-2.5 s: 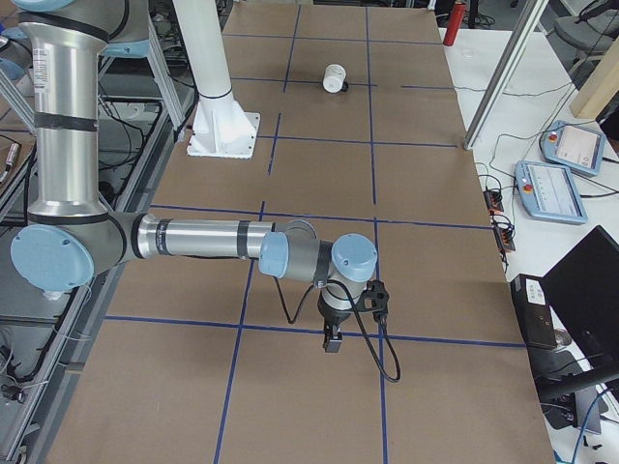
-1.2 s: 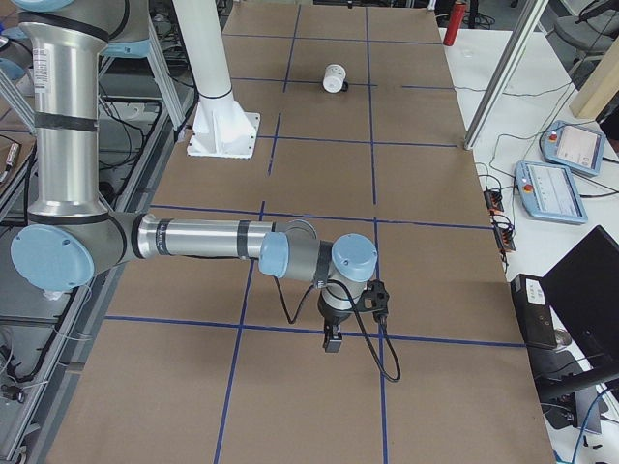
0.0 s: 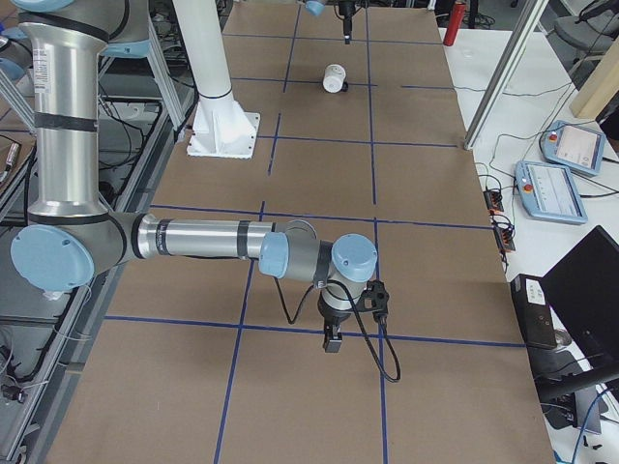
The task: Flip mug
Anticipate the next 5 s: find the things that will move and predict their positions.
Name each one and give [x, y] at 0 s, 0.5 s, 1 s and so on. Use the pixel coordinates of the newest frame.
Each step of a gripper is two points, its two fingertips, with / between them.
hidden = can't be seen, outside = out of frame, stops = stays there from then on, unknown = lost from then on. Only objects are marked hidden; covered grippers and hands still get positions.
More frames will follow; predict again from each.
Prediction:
white mug with black handle: [335, 78] [335, 78] [335, 78] [335, 78] [335, 78] [334, 79] [332, 82] [330, 84] [328, 90] [325, 103] [322, 115]
right gripper: [347, 40]/[347, 44] [343, 49]/[344, 56] [339, 58]/[340, 67] [336, 60]/[337, 70] [334, 66]/[335, 73] [332, 72]/[333, 76] [331, 75]/[331, 78] [329, 78]/[329, 81] [327, 86]/[328, 87] [326, 102]/[326, 102] [325, 119]/[325, 118]

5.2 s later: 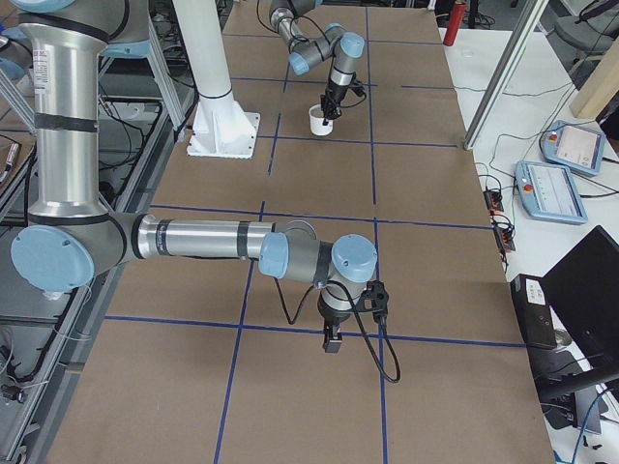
right gripper: [324, 126]/[325, 124] [323, 130]/[324, 128] [324, 132]/[321, 127] [331, 120]/[323, 110] [345, 87]/[341, 78] outside outside outside outside outside outside

